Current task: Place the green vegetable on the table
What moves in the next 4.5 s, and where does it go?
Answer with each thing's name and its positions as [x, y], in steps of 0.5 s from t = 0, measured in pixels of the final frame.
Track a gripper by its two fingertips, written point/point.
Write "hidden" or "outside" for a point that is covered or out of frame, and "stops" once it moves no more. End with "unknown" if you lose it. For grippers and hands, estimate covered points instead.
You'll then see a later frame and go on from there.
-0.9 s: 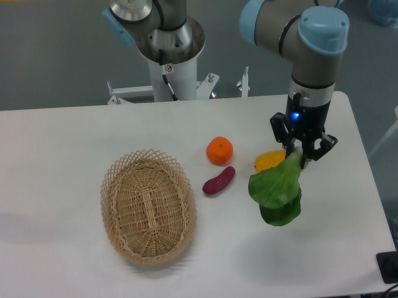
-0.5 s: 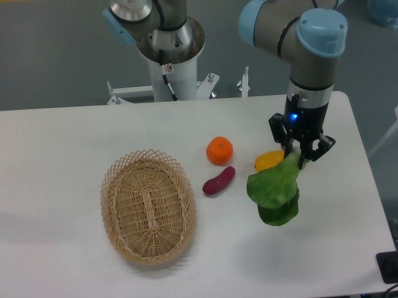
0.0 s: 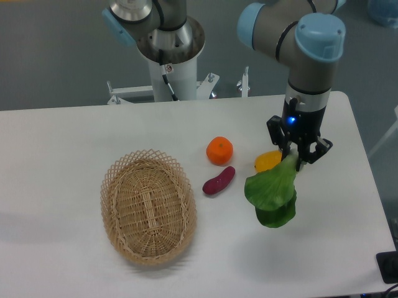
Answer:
green bok choy: [274, 191] [266, 204] [251, 227] [243, 232] [240, 232] [242, 235] stops
gripper: [298, 168]/[283, 160] [290, 181]/[275, 174] [274, 208]/[261, 200] [265, 211]/[253, 203] [262, 211]/[250, 203] [271, 215]/[244, 196] [278, 209]/[249, 191] [311, 190]/[276, 174] [324, 155]/[294, 133] [331, 141]/[303, 118]

